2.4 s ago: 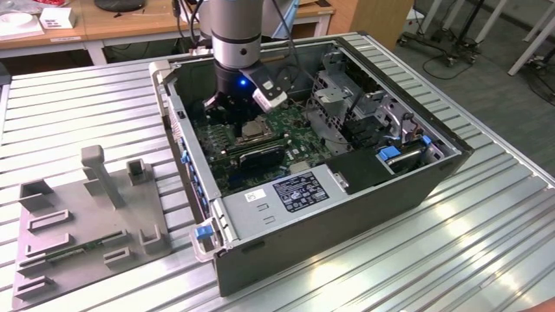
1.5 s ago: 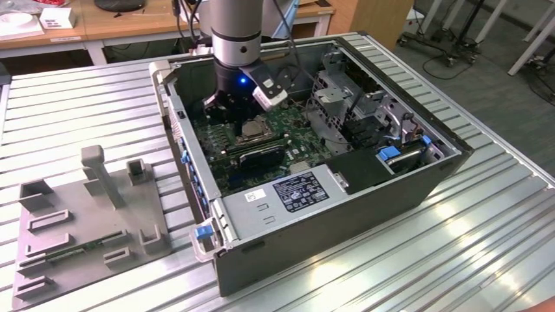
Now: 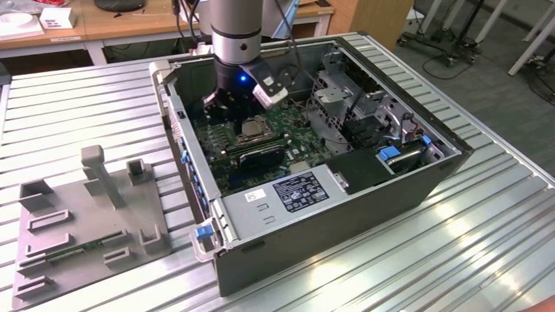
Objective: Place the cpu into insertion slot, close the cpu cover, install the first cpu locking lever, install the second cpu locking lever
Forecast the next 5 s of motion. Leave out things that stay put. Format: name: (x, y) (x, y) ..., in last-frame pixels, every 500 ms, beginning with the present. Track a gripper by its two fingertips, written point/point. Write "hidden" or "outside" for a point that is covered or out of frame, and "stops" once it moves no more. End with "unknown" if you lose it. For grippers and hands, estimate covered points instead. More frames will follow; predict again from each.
gripper: (239, 133)/(239, 133) (239, 132)/(239, 132) (240, 132)/(239, 132) (241, 131)/(240, 132) (241, 131)/(241, 131) (242, 131)/(241, 131) (242, 131)/(241, 131) (245, 130)/(244, 130) (250, 129)/(250, 129) (254, 127)/(254, 127) (255, 123)/(255, 123)

